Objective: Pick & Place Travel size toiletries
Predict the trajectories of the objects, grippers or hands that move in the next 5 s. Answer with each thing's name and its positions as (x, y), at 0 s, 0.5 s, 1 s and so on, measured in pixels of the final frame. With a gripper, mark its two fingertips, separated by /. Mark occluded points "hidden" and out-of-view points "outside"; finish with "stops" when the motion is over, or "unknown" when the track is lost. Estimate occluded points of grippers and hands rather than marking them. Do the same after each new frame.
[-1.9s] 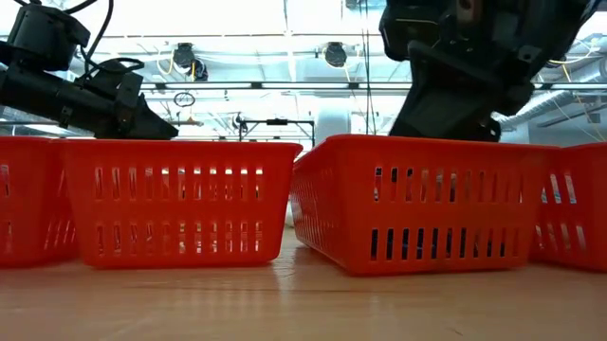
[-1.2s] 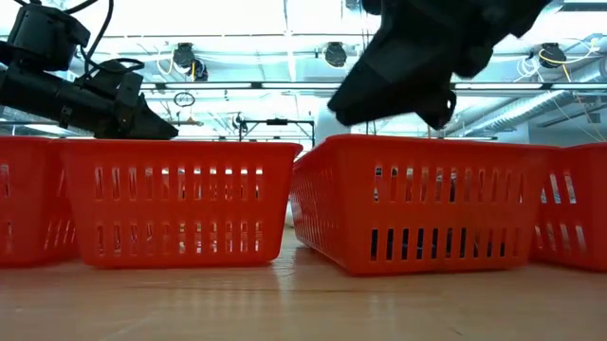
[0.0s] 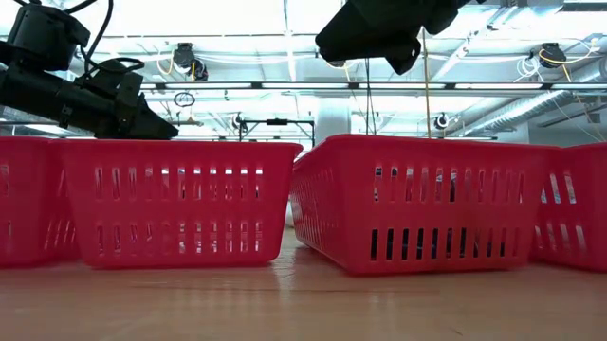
robot's right gripper: (323, 49)/(324, 58) (323, 49)/(324, 58) (322, 47)/(323, 56) (319, 44)/(320, 53) (312, 40)/(313, 50) (313, 37)/(313, 48) (312, 37)/(313, 48) (312, 38)/(313, 48) (311, 40)/(312, 50) (337, 49)/(338, 53) (325, 71)/(328, 70)

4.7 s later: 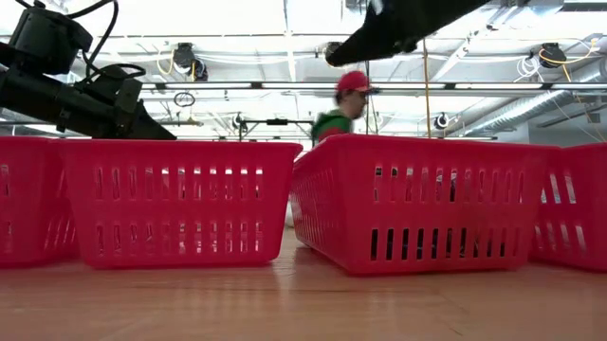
blue razor: hidden hidden hidden hidden hidden hidden (341, 66) (360, 94) (370, 119) hidden hidden
robot's left gripper: (172, 146)/(179, 139) (172, 145)/(178, 140) (171, 149)/(177, 145) (170, 151)/(176, 147) (169, 153)/(175, 150) (168, 155)/(174, 151) (169, 153)/(175, 150) (171, 148)/(178, 142) (175, 148)/(179, 140) (174, 149)/(179, 141) (170, 161)/(174, 151)
robot's right gripper: (333, 59)/(335, 61) (321, 105)/(325, 105) (332, 194)/(338, 193) (343, 222)/(346, 220) (352, 225)/(352, 225) (339, 170)/(339, 170) (335, 84)/(336, 86) (348, 119)/(350, 123) (347, 121)/(358, 138) (328, 25)/(337, 66) (384, 71)/(386, 67)

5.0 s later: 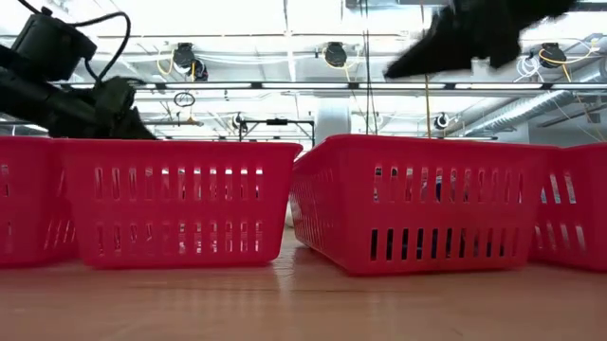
clear bag with pinkish contents: hidden hidden hidden hidden (171, 159) (99, 92) (33, 152) hidden hidden hidden hidden
robot's left gripper: (170, 161)/(174, 151) (185, 157)/(190, 150) (202, 213)/(209, 214) (199, 219)/(201, 219) (187, 145)/(187, 145) (111, 88)/(111, 88) (86, 153)/(83, 147) (89, 140)/(79, 117) (207, 126)/(213, 119) (215, 197)/(229, 193) (218, 212)/(229, 210)
robot's right gripper: (384, 71)/(386, 67) (407, 52)/(405, 57) (418, 37)/(412, 43) (416, 53)/(411, 58) (416, 50)/(411, 56) (416, 49)/(411, 57) (416, 49)/(411, 56) (416, 49)/(411, 56) (416, 50)/(411, 57) (412, 56)/(409, 63) (412, 56)/(409, 63)

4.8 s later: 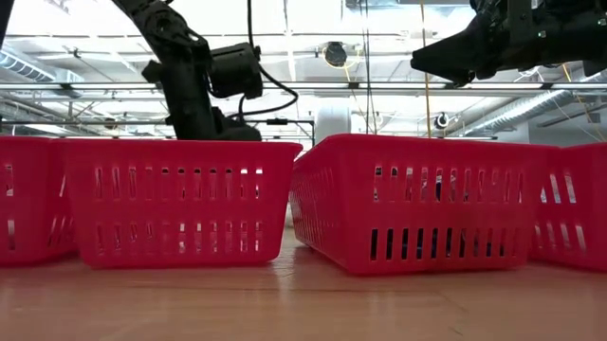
clear bag with white contents: hidden hidden (193, 104) (91, 74) (41, 129) (42, 140) stops
red plastic basket: (179, 203) (179, 203) (179, 203) (179, 203) (179, 203) (192, 203) stops
robot's left gripper: (217, 216)/(230, 213) (226, 198)/(227, 198) (191, 101)/(191, 101) (83, 56)/(83, 56) outside (25, 126)/(23, 121) outside (175, 56)/(178, 46) (283, 105)/(289, 93) (292, 199)/(308, 195) (286, 216)/(298, 215)

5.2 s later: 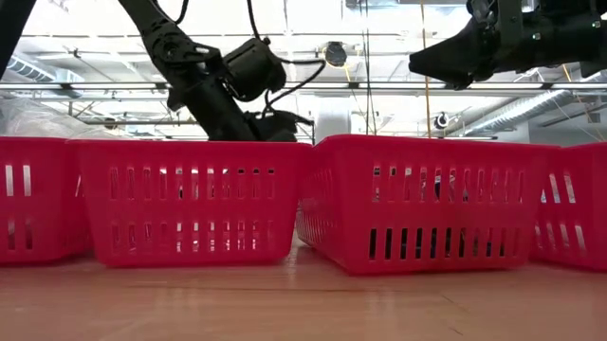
clear zip bag with tan contents: hidden (218, 101) (66, 112) hidden hidden hidden (49, 128) stops
red plastic basket: (193, 203) (193, 203) (193, 203) (218, 197) stops
red plastic basket: (419, 204) (419, 204) (419, 204) (445, 204) stops
red plastic basket: (573, 207) (573, 207) (573, 207) (585, 207) stops
robot's left gripper: (291, 210)/(296, 210) (213, 99)/(213, 99) (46, 110)/(46, 109) (30, 199)/(30, 199) (62, 160)/(58, 151) (62, 140)/(46, 116) (126, 86)/(117, 60) (210, 71)/(219, 62) (239, 145)/(250, 144) (233, 207)/(243, 208) (217, 222)/(226, 225)

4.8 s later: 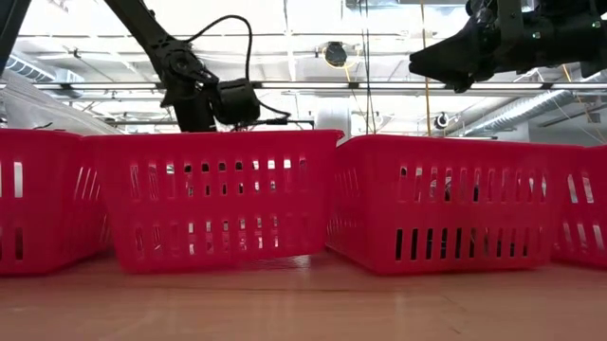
robot's left gripper: (223, 218)/(232, 219) (214, 225)/(221, 228) (211, 199)/(213, 200) (223, 117)/(222, 114) (203, 142)/(198, 135) (209, 147)/(204, 138) (225, 153)/(210, 128) (234, 126)/(238, 121) (241, 186)/(248, 187) (239, 219)/(246, 222) (231, 236)/(237, 240)

